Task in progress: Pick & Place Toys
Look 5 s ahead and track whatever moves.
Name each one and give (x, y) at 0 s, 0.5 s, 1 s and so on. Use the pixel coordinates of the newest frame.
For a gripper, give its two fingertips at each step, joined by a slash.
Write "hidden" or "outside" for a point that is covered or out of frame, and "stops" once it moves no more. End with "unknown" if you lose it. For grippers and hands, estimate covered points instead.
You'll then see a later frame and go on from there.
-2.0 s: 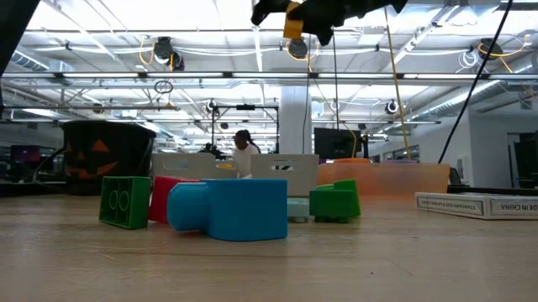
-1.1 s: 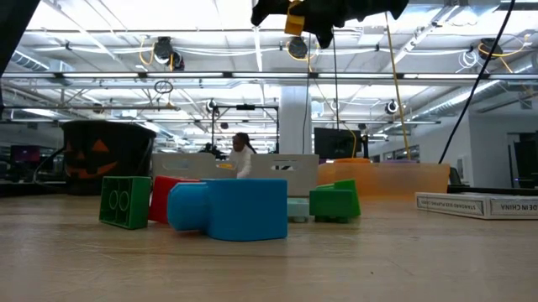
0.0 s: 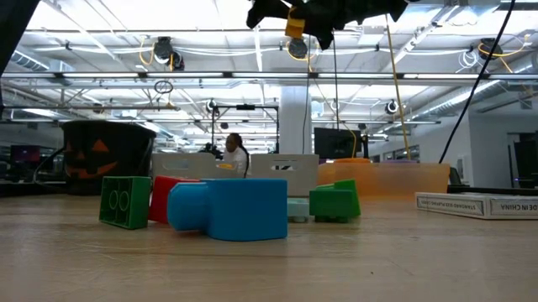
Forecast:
yellow toy block: (295, 23) (296, 25) (299, 26) (300, 28) (294, 32) (267, 38) (226, 47) (212, 71) (204, 113) (207, 142) (217, 159)
robot's left gripper: (298, 20)/(303, 8) (302, 20)/(305, 12) (304, 18)/(308, 10) (303, 21)/(306, 13) (299, 27)/(302, 20) (271, 31)/(275, 25) (231, 41)/(236, 37) (215, 66)/(221, 62) (205, 106)/(213, 103) (209, 133)/(216, 131) (218, 155)/(225, 153)
robot's right gripper: (293, 15)/(292, 24) (293, 14)/(292, 24) (293, 12)/(292, 25) (294, 11)/(292, 25) (303, 14)/(299, 35) (311, 34)/(309, 52) (315, 43)/(315, 61) (315, 44)/(315, 62) (314, 46)/(315, 64) (307, 53)/(310, 69) (305, 66)/(309, 83)

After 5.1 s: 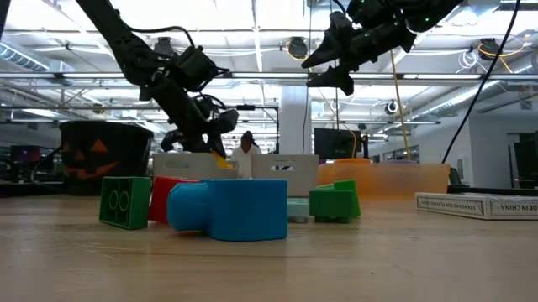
robot's left gripper: (219, 157)/(227, 155) (216, 163)/(224, 162) (214, 164)/(227, 161) (223, 130)/(236, 124) (238, 56)/(245, 39) (248, 7)/outside outside outside outside outside outside
robot's right gripper: (305, 65)/(309, 83) (305, 66)/(309, 83) (305, 66)/(309, 83) (305, 66)/(309, 83) (304, 65)/(309, 83) (300, 56)/(304, 77) (296, 33)/(296, 58) outside/(293, 22) outside (356, 26)/(372, 59) (366, 51)/(386, 73)

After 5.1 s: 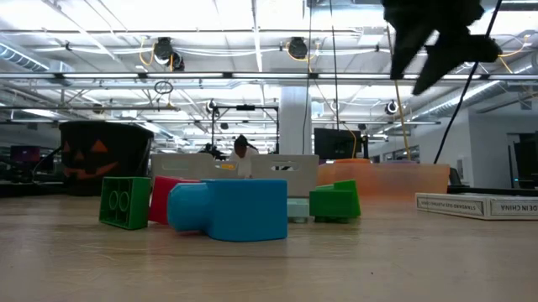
white playing card box: (481, 206) (481, 206) (481, 206) (481, 206) (481, 206) (481, 206) (481, 206) (483, 206) (487, 206) (490, 204) (408, 124)
robot's right gripper: (390, 73)/(410, 87) (381, 69)/(400, 83) (378, 58)/(412, 87) (415, 95)/(461, 125) (429, 138)/(496, 160) (429, 163)/(492, 177) (428, 174)/(491, 182) (437, 193)/(498, 195) (441, 193)/(497, 194) (449, 194)/(495, 194) (377, 118)/(416, 139)

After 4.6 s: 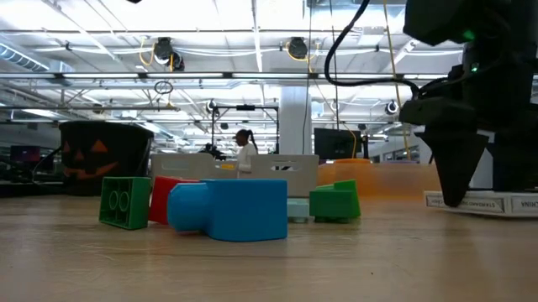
white playing card box: (491, 203) (387, 104) (314, 23) (285, 5) (285, 9) (283, 10) (280, 9) (276, 9) hidden hidden hidden
robot's left gripper: outside outside outside (264, 3)/outside outside (262, 3)/outside (262, 9)/outside (264, 7)/(270, 2) (264, 5)/(269, 1) outside outside
robot's right gripper: (449, 190)/(495, 192) (354, 88)/(389, 116) outside/(304, 26) outside/(281, 24) outside/(277, 28) outside/(277, 30) outside/(278, 30) outside/(276, 29) outside/(277, 29) outside/(274, 21) outside/(269, 14)

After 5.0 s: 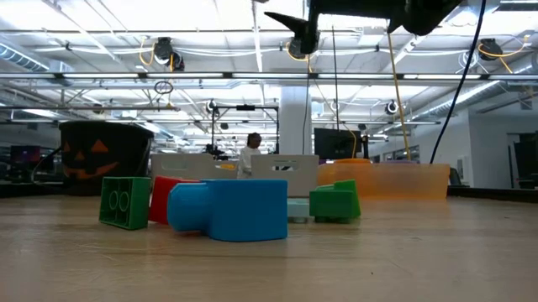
white playing card box: hidden hidden hidden (285, 110) (292, 135) (287, 143) (285, 148) (283, 155) stops
robot's left gripper: outside (238, 7)/(241, 0) (266, 53)/(270, 46) (278, 105)/(282, 98) (284, 129)/(288, 122) (279, 139)/(283, 133) (277, 141)/(282, 135) (277, 148)/(282, 142) (281, 145)/(286, 139) (279, 145)/(284, 139) (277, 148)/(287, 135)
robot's right gripper: outside/(269, 14) outside/(281, 30) (331, 28)/(332, 59) (333, 32)/(336, 64) (330, 44)/(338, 73) (332, 62)/(340, 92) stops

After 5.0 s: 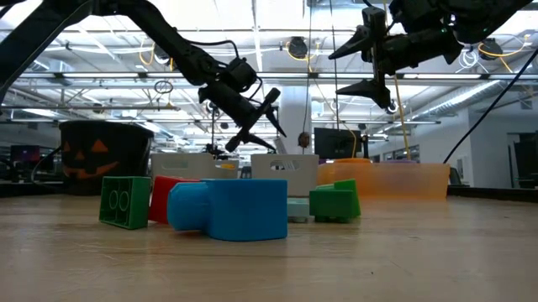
white playing card box: (284, 156) (283, 157) (284, 165) (285, 170) stops
robot's left gripper: (277, 148)/(287, 135) (276, 147)/(287, 132) (257, 136)/(269, 122) (251, 74)/(259, 58) outside outside outside outside outside outside outside
robot's right gripper: (330, 59)/(337, 90) (330, 59)/(337, 90) (330, 59)/(337, 90) (327, 50)/(332, 80) (326, 39)/(329, 70) (326, 37)/(329, 69) (329, 29)/(328, 64) (327, 20)/(325, 56) outside/(305, 30) outside/(269, 40) outside/(267, 13)

